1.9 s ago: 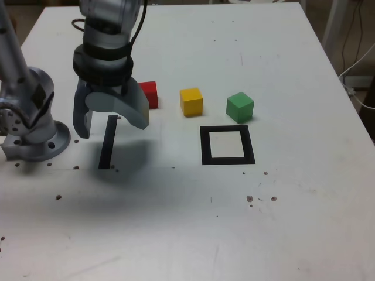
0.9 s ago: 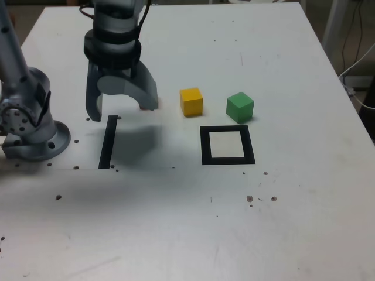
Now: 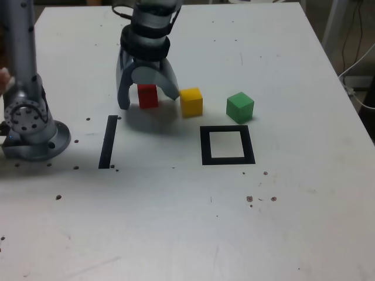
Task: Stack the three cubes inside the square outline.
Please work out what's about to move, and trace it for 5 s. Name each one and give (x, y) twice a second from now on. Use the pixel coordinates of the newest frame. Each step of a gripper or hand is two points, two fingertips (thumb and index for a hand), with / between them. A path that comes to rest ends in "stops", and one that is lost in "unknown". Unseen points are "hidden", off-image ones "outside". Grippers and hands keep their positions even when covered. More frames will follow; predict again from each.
red cube: (148, 95) (148, 95) (146, 96) (143, 96) (144, 93) (158, 93) (184, 106) (205, 122) (215, 131) (221, 136) (226, 141)
human hand: (7, 87)/(11, 77) (8, 96)/(13, 87) (6, 97)/(12, 89) (3, 94)/(7, 85) outside (2, 81)/(4, 70) (3, 82)/(7, 69) (3, 76)/(9, 65) (3, 75)/(10, 65) (3, 78)/(10, 69) (4, 81)/(11, 72)
gripper: (169, 108)/(126, 102) (149, 106)/(127, 103) (140, 104)/(130, 103) (140, 101)/(130, 100) (143, 98)/(132, 97) (161, 99)/(150, 98) (186, 113)/(174, 111) (208, 130)/(196, 128) (216, 137)/(205, 135) (223, 144)/(211, 142) (258, 152)/(212, 142)

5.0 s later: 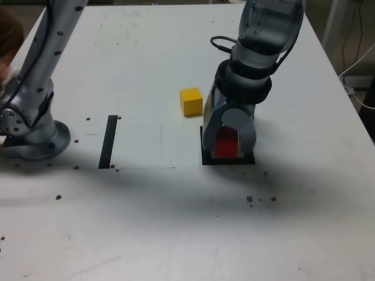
yellow cube: (191, 102) (191, 102) (191, 102) (191, 102) (191, 102) (191, 102) (189, 102) (190, 95) (207, 98) (219, 107) (225, 116)
human hand: (4, 81)/(11, 73) (3, 74)/(9, 63) (2, 67)/(7, 53) (4, 80)/(10, 66) (6, 86)/(12, 75) outside outside outside outside outside outside
gripper: (259, 152)/(212, 141) (259, 151)/(211, 140) (226, 108)/(176, 101) (218, 102)/(173, 97) (201, 113)/(173, 109) (186, 110)/(176, 109) (187, 110)/(177, 109) (188, 105)/(177, 103) (207, 102)/(196, 100) (221, 115)/(209, 112) (225, 126)/(213, 123)

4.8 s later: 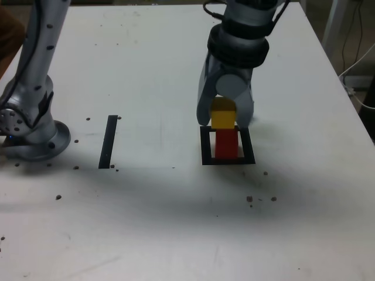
yellow cube: (223, 113) (227, 124) (229, 129) (229, 129) (229, 130) (223, 123) (222, 122) (221, 122) (223, 123) (231, 128) (232, 128)
human hand: outside outside outside outside (2, 75)/(6, 68) (7, 80)/(15, 71) (12, 74)/(18, 65) (11, 66)/(22, 49) (5, 101)/(11, 90) outside outside
gripper: (224, 123)/(211, 120) (227, 135)/(215, 132) (229, 139)/(217, 136) (228, 138)/(216, 135) (263, 145)/(213, 132) (257, 136)/(207, 123) (255, 117)/(206, 107) (253, 105)/(205, 97) (254, 118)/(206, 108) (267, 138)/(216, 126) (246, 127)/(197, 116)

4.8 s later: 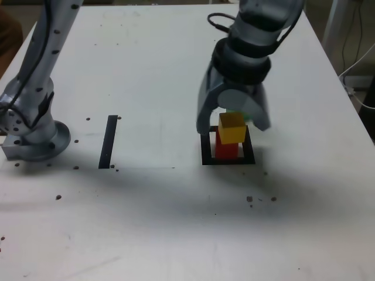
green cube: (240, 107) (240, 107) (241, 107) (241, 107) (242, 107) (242, 107) (237, 101) (232, 80) (235, 81) (238, 95) (238, 102)
gripper: (257, 138)/(207, 125) (250, 110)/(203, 102) (257, 101)/(215, 97) (262, 111)/(228, 109) (237, 112)/(228, 111) (237, 112)/(229, 111) (234, 109)/(225, 108) (227, 80)/(218, 79) (235, 87)/(224, 86) (238, 101)/(226, 100) (243, 109)/(225, 106)

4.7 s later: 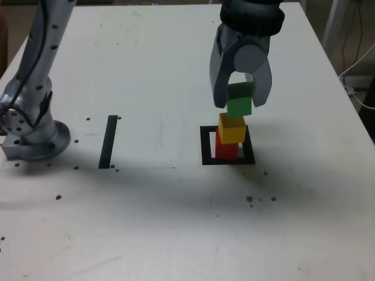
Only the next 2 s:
green cube: (239, 100) (238, 104) (237, 107) stops
gripper: (238, 104)/(227, 103) (266, 112)/(221, 106) (264, 116)/(215, 107) (229, 77)/(172, 72) (175, 95)/(119, 90)

